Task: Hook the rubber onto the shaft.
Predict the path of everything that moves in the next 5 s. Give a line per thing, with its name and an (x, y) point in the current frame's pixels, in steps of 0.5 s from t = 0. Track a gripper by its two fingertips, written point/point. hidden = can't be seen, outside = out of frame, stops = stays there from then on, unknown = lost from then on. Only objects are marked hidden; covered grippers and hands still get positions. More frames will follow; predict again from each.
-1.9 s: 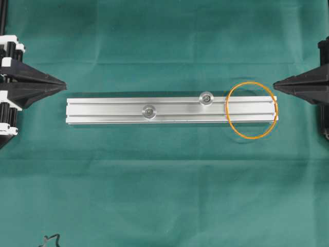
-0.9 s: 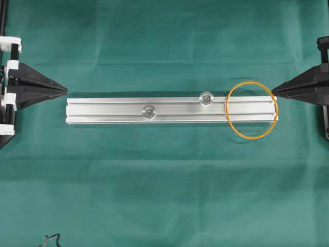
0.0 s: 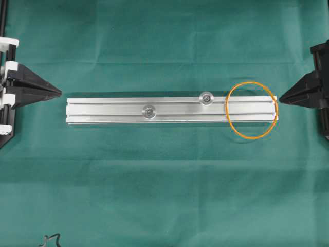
robot's right gripper: (280, 103)/(280, 102) (299, 105)/(300, 104) (307, 104)/(307, 103) (308, 104)/(308, 103) (307, 113)/(310, 93) (307, 122)/(311, 85) (307, 122)/(311, 85) (306, 122)/(310, 85) (287, 124)/(291, 87) (268, 124)/(272, 88) (267, 125)/(271, 88)

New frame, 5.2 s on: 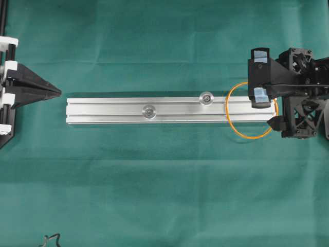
orange rubber band: (252, 110) (252, 110) (252, 110) (252, 110) (252, 110) (252, 110) (252, 110) (251, 112) (251, 112) (251, 111) (248, 104)
robot's right gripper: (267, 125)/(271, 88) (263, 129)/(267, 93) (255, 139)/(258, 105) (254, 147)/(255, 114) (252, 156)/(252, 124) (251, 159)/(250, 127) (251, 149)/(251, 136) (251, 143)/(251, 141) (253, 143)/(253, 141) (255, 134)/(255, 132) (254, 125)/(254, 122)

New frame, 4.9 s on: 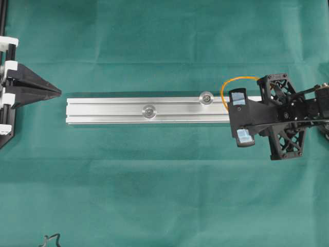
orange rubber band: (249, 104) (246, 102) (245, 102) (237, 103) (225, 103) (216, 102) (208, 101) (208, 101) (208, 102) (207, 106) (203, 108)
robot's right gripper: (254, 125)/(254, 123) (255, 122)/(255, 119) (255, 122)/(255, 119) (252, 122)/(252, 119) (232, 123)/(232, 120) (217, 120)/(217, 118) (217, 120)/(217, 117) (217, 120)/(217, 118) (216, 121)/(216, 118) (213, 125)/(213, 123) (209, 127)/(209, 125)

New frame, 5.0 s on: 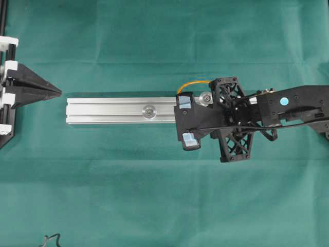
orange rubber band: (203, 108) (203, 107) (202, 110) (202, 112) (203, 118) (207, 124) (211, 127) stops
robot's right gripper: (209, 127)/(209, 125) (209, 127)/(208, 125) (209, 127)/(208, 125) (208, 132)/(208, 129) (209, 139)/(209, 137) (211, 151)/(211, 148) (214, 160)/(213, 157) (215, 162)/(215, 159) (216, 164)/(216, 161) (212, 163)/(214, 161) (209, 164)/(210, 162)

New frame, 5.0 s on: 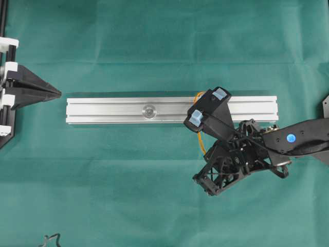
orange rubber band: (212, 126) (204, 122) (195, 115) (187, 110) (182, 107) (179, 104) (177, 103) (176, 102) (176, 103) (176, 103) (177, 107)
robot's right gripper: (209, 164)/(210, 162) (198, 160)/(200, 158) (179, 144)/(181, 143) (160, 137)/(162, 136) (152, 128)/(154, 127) (145, 125)/(147, 124) (136, 121)/(138, 120) (133, 119)/(135, 118) (132, 119)/(134, 118) (132, 119)/(134, 118) (137, 127)/(139, 126)

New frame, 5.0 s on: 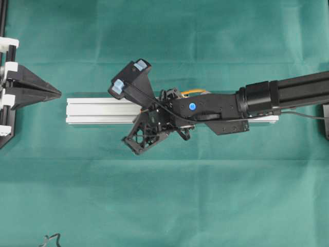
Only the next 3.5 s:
robot's right gripper: (138, 128)/(139, 126) (156, 132)/(157, 130) (170, 131)/(172, 130) (172, 130)/(174, 129) (161, 140)/(184, 118) (162, 140)/(183, 118) (167, 133)/(189, 110) (179, 124)/(202, 100)

